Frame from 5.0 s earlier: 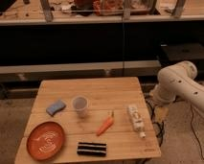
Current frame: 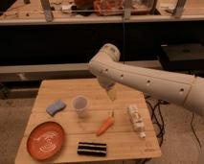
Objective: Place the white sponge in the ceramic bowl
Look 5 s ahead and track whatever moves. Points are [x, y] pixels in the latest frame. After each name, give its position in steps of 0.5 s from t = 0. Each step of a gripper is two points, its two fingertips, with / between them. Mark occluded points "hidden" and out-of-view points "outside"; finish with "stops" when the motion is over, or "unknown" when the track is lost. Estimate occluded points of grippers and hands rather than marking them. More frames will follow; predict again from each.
robot's right gripper: [112, 97]/[99, 79] [106, 94]/[93, 77] [102, 93]/[88, 76] [99, 91]/[84, 75] [93, 91]/[78, 75] [88, 91]/[72, 76] [84, 92]/[68, 78] [79, 94]/[63, 81] [76, 96]/[59, 83] [75, 97]/[58, 84] [70, 89]/[50, 77]

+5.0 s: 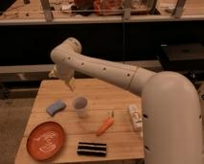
robot's right gripper: [70, 89]/[50, 77] [59, 87]/[37, 76] [58, 95]/[39, 85] [61, 102]/[44, 93] [60, 102]/[43, 93] [60, 105]/[44, 95] [59, 106]/[43, 95] [59, 106]/[43, 95] [58, 107]/[43, 95] stops

